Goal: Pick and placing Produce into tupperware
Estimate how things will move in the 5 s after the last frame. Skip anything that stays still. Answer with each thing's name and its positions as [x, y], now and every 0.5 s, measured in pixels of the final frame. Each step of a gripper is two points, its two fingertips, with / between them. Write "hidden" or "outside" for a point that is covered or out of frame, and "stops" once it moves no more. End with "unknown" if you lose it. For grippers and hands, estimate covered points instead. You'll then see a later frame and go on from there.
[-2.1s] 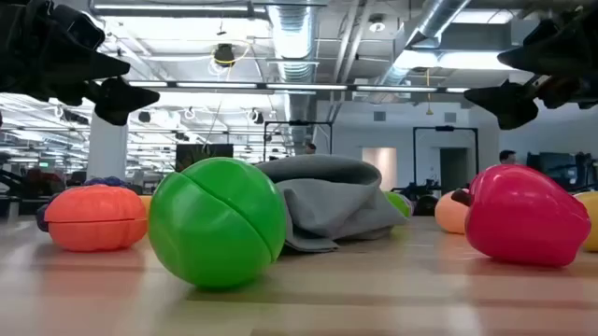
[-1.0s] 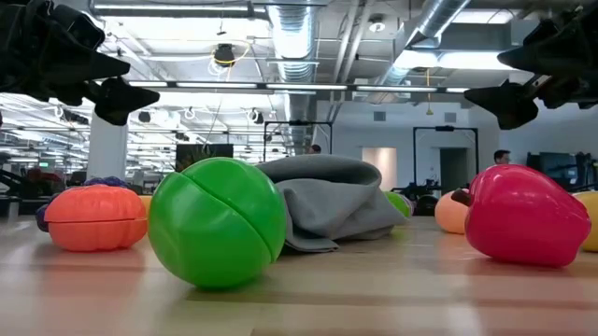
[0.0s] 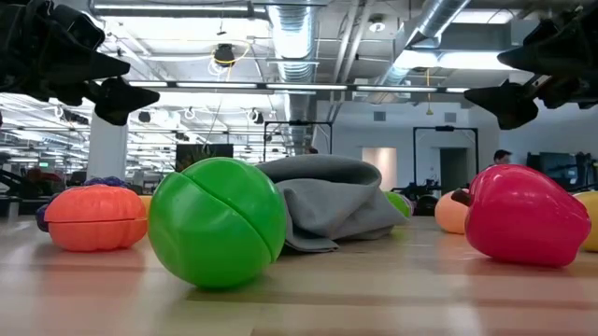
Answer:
robot's left gripper: [158, 99]/[129, 73] [158, 99]/[129, 73] [158, 89]/[141, 37] [166, 99]/[164, 52] [163, 118]/[166, 76] [162, 120]/[167, 79] [161, 121]/[167, 82] [162, 116]/[162, 72] [139, 51]/outside [97, 107]/[74, 60] outside
robot's right gripper: [500, 62]/[466, 97] [500, 62]/[466, 97] [500, 62]/[466, 97] [499, 46]/[467, 93] [476, 43]/[464, 100] [463, 65]/[461, 115] [461, 68]/[461, 116] [464, 64]/[460, 112] [454, 31]/[447, 76] [435, 21]/[431, 64] [438, 16]/[432, 61]

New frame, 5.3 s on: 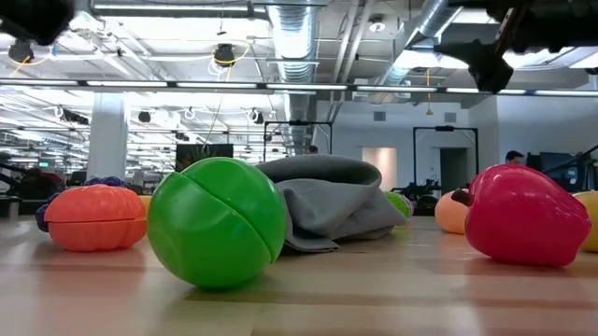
orange toy carrot: hidden hidden hidden hidden hidden hidden hidden hidden [2, 219] [3, 165] [40, 76]
robot's right gripper: outside/[436, 44] outside outside outside/[473, 2] outside/[473, 4] outside/[473, 5] stops

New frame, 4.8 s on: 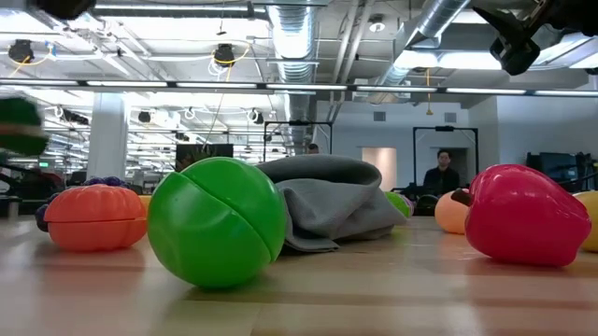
orange toy carrot: [5, 124] [93, 5] hidden hidden hidden hidden hidden hidden [362, 9] [320, 16] [249, 31]
robot's left gripper: outside [89, 27]/[122, 2] [147, 5]/outside outside outside outside outside [355, 11]/outside [371, 34]/[381, 22] [325, 30]/[329, 19] [250, 47]/[255, 36]
robot's right gripper: outside/[473, 9] outside/[475, 8] outside outside outside/[482, 0] outside/[482, 0] outside outside outside outside/[487, 8] outside/[469, 29]

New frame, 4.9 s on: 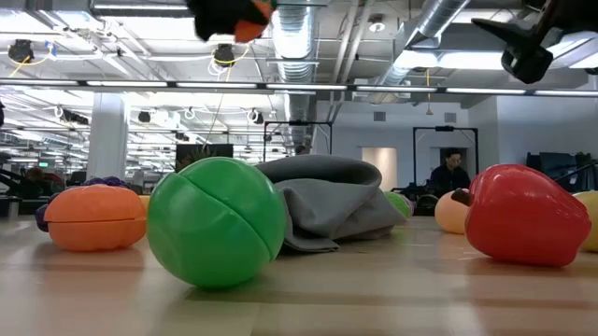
orange toy carrot: [254, 19] [252, 73] [282, 112] [306, 147] hidden hidden hidden hidden hidden hidden hidden
robot's left gripper: [259, 37]/[264, 25] [258, 84]/[266, 75] [287, 129]/[299, 122] [309, 160]/[322, 154] [301, 185]/[313, 182] [294, 187]/[305, 185] [294, 187]/[306, 185] [315, 148]/[325, 142] [280, 109]/[283, 102] [214, 112]/[220, 104] [141, 125]/[155, 115]
robot's right gripper: outside/[472, 24] outside/[461, 41] [459, 10]/[451, 55] [458, 11]/[451, 57] [458, 12]/[451, 57] [458, 12]/[451, 57] [458, 12]/[451, 57] [459, 10]/[451, 56] [461, 10]/[452, 56] [466, 12]/[455, 60] [460, 19]/[452, 64]

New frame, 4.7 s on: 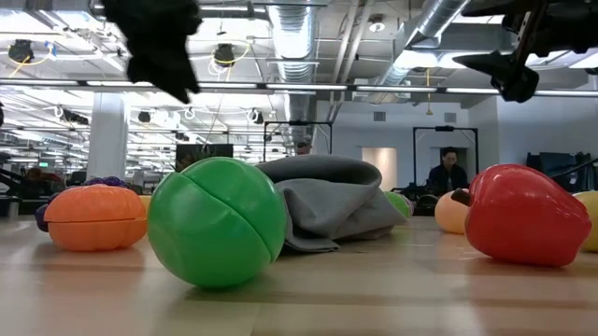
robot's left gripper: [186, 104]/[194, 94] [136, 134]/[152, 125] [132, 172]/[148, 169] [137, 186]/[153, 184] [138, 187]/[157, 184] [118, 204]/[145, 200] [130, 228]/[157, 227] [128, 230]/[153, 231] [129, 230]/[148, 232] stops

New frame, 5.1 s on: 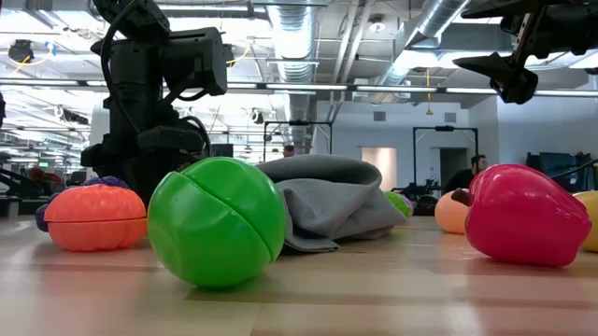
yellow toy corn: hidden hidden hidden hidden [170, 150] [194, 118] [220, 88] [235, 74] [254, 79] [280, 108] [289, 127]
robot's left gripper: [129, 230]/[146, 232] [133, 220]/[149, 220] [134, 218]/[146, 218] [135, 218]/[146, 218] [160, 186]/[171, 181] [209, 112]/[219, 101] [232, 87]/[241, 75] [243, 72]/[252, 60] [257, 74]/[265, 63] [293, 109]/[302, 99] [293, 124]/[302, 116]

